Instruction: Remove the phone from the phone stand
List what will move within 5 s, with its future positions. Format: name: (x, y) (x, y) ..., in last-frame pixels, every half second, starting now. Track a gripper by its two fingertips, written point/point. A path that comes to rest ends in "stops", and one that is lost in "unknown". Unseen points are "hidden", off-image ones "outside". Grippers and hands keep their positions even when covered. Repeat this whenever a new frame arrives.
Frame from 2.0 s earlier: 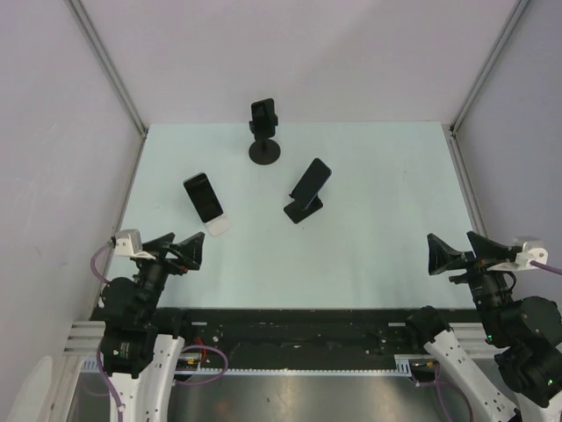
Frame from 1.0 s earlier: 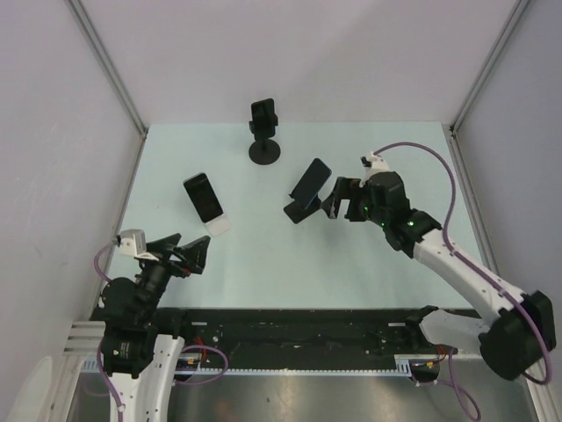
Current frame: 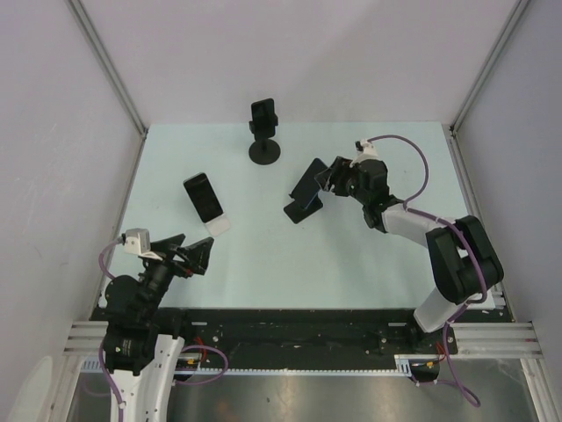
blue-edged dark phone: (311, 183) (311, 183) (313, 173) (299, 200) (291, 217) (290, 220) (293, 212) (293, 204) (293, 196) (296, 192) (345, 189)
robot's left gripper: (184, 234)/(210, 236) (185, 230)/(211, 232) (199, 201)/(225, 207) (245, 176)/(260, 191) (280, 188)/(286, 201) (295, 205)/(295, 205) (294, 194)/(294, 194) (288, 179)/(288, 179) (289, 179)/(289, 179) (285, 179)/(291, 175) (258, 177)/(275, 179)
robot's right gripper: (316, 176)/(330, 179) (322, 175)/(322, 175) (324, 164)/(326, 164) (309, 187)/(309, 186) (298, 202)/(298, 201) (296, 207)/(296, 206) (300, 203)/(309, 188) (286, 204)/(311, 189) (279, 208)/(307, 193) (285, 209)/(307, 197) (333, 197)/(357, 189)

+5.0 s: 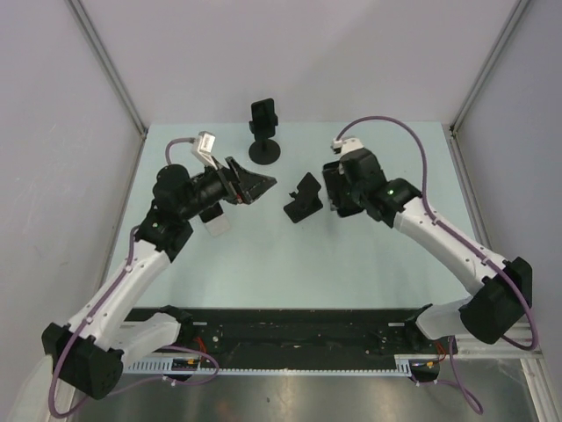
blue-edged dark phone: (342, 189) (394, 198) (406, 203) (417, 207) stops
robot's left gripper: (258, 177)/(275, 179) (226, 199)/(252, 209) (204, 208)/(236, 215) (197, 206)/(229, 212) stops
robot's right gripper: (332, 197)/(355, 190) (383, 206)/(405, 202) (406, 216)/(427, 216) (405, 216)/(426, 215) (405, 216)/(426, 215) (403, 215)/(428, 213) (397, 194)/(427, 195) (317, 194)/(348, 198) (296, 200)/(321, 207) (299, 207)/(313, 211) (307, 207)/(315, 209)

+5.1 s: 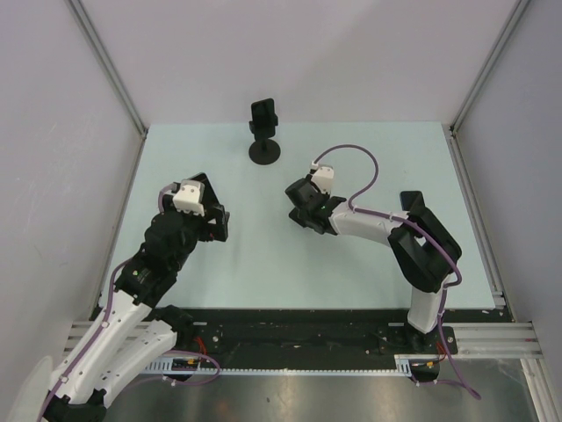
black folding phone stand: (307, 201) (310, 201) (312, 201) (315, 198) (343, 176) (367, 166) (367, 165) (364, 163) stops
robot's left gripper: (195, 206)/(228, 212) (195, 206)/(228, 212) (196, 207)/(229, 213) (197, 207)/(229, 213) (199, 209)/(231, 216) (200, 209)/(232, 216) (204, 211)/(235, 215) (206, 211)/(237, 213) (195, 206)/(226, 203) (171, 198)/(202, 191) (169, 190)/(196, 184)
robot's right gripper: (308, 208)/(316, 209) (311, 207)/(321, 208) (313, 207)/(323, 208) (318, 205)/(323, 206) (353, 176)/(357, 175) (376, 171)/(380, 170) (375, 168)/(379, 168) (371, 167)/(375, 166) (363, 161)/(390, 159) (355, 167)/(383, 166) (320, 206)/(341, 195)

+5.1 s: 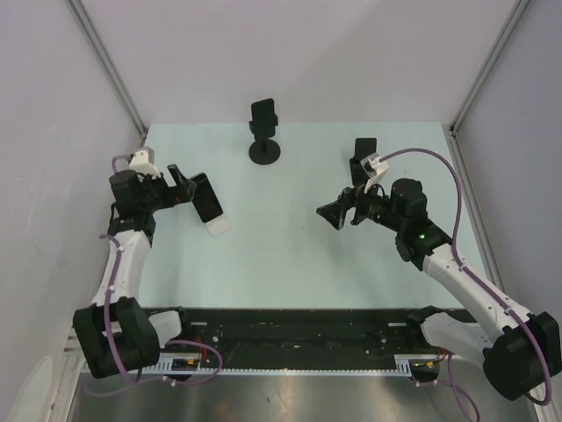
black phone: (203, 197) (203, 197) (204, 196) (213, 194) (229, 193) (247, 193) (271, 203) (275, 207) (280, 210) (305, 213) (355, 209)
robot's left gripper: (168, 189)/(194, 184) (190, 190)/(206, 191) (196, 184)/(204, 186) (197, 180)/(197, 180) (188, 168)/(188, 168) (242, 183)/(243, 183) (268, 192)/(268, 192) (272, 192)/(273, 192) (272, 193)/(273, 193) (257, 188)/(276, 189) (212, 188)/(240, 197)
robot's right gripper: (318, 209)/(338, 197) (306, 227)/(322, 209) (305, 229)/(321, 211) (303, 232)/(318, 214) (292, 231)/(308, 211) (270, 223)/(290, 199) (263, 223)/(285, 199) (269, 224)/(292, 201) (272, 222)/(290, 205) (294, 226)/(312, 211) (349, 217)/(371, 211)

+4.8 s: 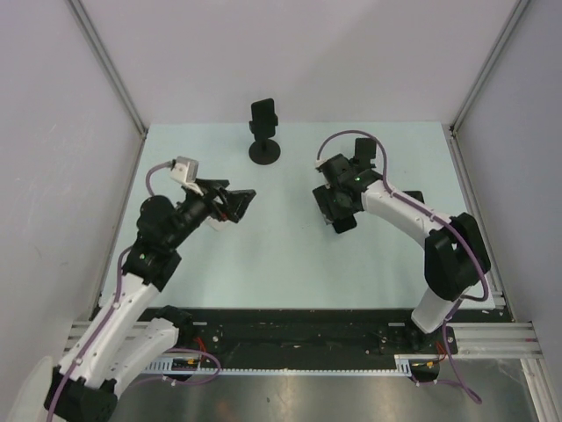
black phone: (338, 211) (383, 206) (387, 207) (388, 207) (390, 209) (390, 210) stops
robot's left gripper: (230, 181)/(254, 190) (197, 198)/(228, 205) (193, 199)/(225, 205) (193, 199)/(224, 204) (192, 199)/(224, 204) (192, 199)/(223, 204) (192, 199)/(223, 204) (192, 199)/(224, 204) (193, 199)/(225, 204) (189, 205)/(220, 204) (185, 202)/(212, 195)
robot's right gripper: (329, 220)/(350, 211) (373, 215)/(395, 213) (378, 216)/(399, 214) (379, 216)/(400, 214) (382, 217)/(403, 214) (379, 218)/(402, 214) (383, 218)/(404, 216) (385, 220)/(406, 220) (356, 202)/(383, 196) (295, 203)/(318, 188) (283, 224)/(301, 206)

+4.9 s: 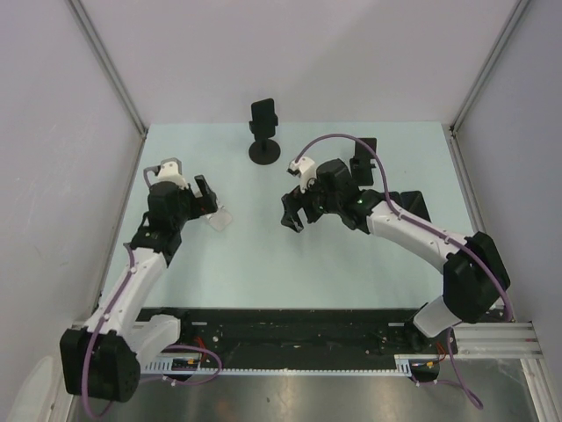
white folding phone stand: (214, 207) (214, 207) (219, 205) (250, 209) (272, 212) (280, 212) (282, 211) (331, 180) (363, 168) (395, 157) (390, 158)
robot's left gripper: (185, 201)/(214, 194) (188, 203)/(210, 197) (211, 199)/(213, 198) (240, 200)/(240, 200) (265, 204)/(265, 204) (270, 204)/(270, 204) (271, 203)/(273, 204) (252, 177)/(273, 190) (227, 192)/(254, 203) (218, 200)/(246, 207) (214, 201)/(241, 207)
robot's right gripper: (282, 221)/(301, 204) (289, 233)/(304, 213) (292, 237)/(306, 216) (286, 235)/(301, 215) (283, 225)/(300, 212) (284, 221)/(297, 213) (292, 215)/(293, 214) (336, 189)/(339, 188) (417, 154)/(420, 155) (409, 165)/(412, 165) (396, 164)/(398, 164)

